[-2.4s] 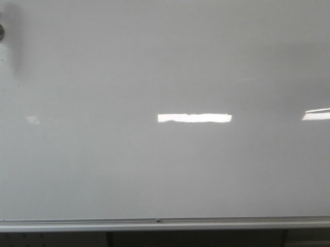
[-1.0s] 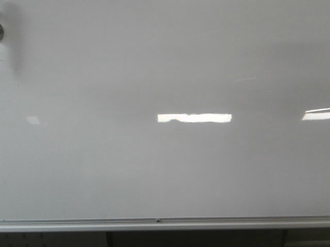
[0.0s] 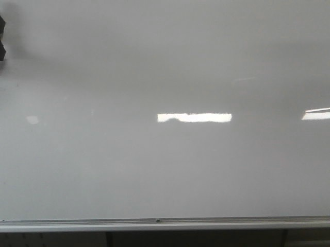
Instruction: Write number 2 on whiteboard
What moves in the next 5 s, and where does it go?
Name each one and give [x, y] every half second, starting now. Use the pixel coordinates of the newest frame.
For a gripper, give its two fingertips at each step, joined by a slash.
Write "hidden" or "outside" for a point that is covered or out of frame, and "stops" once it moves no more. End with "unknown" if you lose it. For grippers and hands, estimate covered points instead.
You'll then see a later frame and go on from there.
black-tipped marker with taped magnet: [1, 33] hidden hidden hidden [56, 31] [140, 98] [162, 96] [165, 94] [172, 92] [192, 86] [240, 72]
left gripper: [3, 55]/[3, 26] [3, 27]/[1, 22] outside outside [23, 72]/[34, 57] [95, 139]/[106, 125] [118, 138]/[130, 123] [121, 136]/[133, 122] [114, 125]/[126, 110] [86, 82]/[98, 64] [66, 50]/[78, 31]
right gripper: outside outside outside outside outside [296, 86]/[277, 46] [224, 98]/[200, 52] [204, 89]/[192, 60] [204, 92]/[195, 69] [223, 83]/[216, 64] [268, 70]/[264, 53]

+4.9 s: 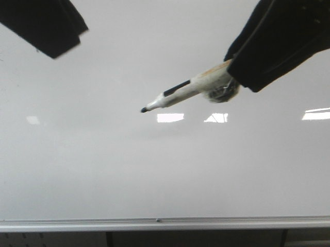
black-tipped marker with taped magnet: [207, 81] [307, 54] [323, 47] [301, 18] [287, 25] [301, 33] [282, 60] [306, 60] [325, 7] hidden [230, 58]
left gripper: [66, 50]/[78, 31] outside outside outside outside outside outside outside outside outside [49, 14]/[57, 3]
right gripper: [236, 77]/[231, 61] [329, 56]/[326, 39] outside [316, 21]/[313, 11] [298, 31]/[292, 13] [308, 44]/[300, 22] [289, 73]/[280, 52] [311, 79]/[300, 56] outside outside [280, 89]/[276, 54]

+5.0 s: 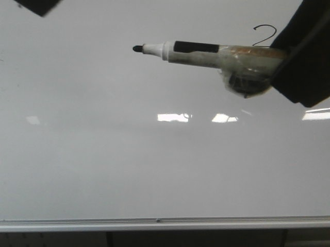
black-tipped marker with taped magnet: [230, 58] [229, 60] [228, 64] [227, 67] [227, 66] hidden hidden hidden hidden hidden hidden
left gripper: [45, 11]/[53, 1] [140, 68]/[151, 52] [195, 96]/[208, 77] [190, 90]/[204, 73] [191, 91]/[205, 74] outside outside outside outside outside outside
right gripper: [280, 89]/[276, 54] [280, 90]/[276, 55] [279, 92]/[275, 57] [277, 100]/[271, 55] [280, 110]/[277, 49] [297, 103]/[301, 52] [304, 97]/[314, 52] [301, 93]/[312, 50] [300, 92]/[311, 49] [297, 88]/[309, 45] [294, 85]/[309, 44]

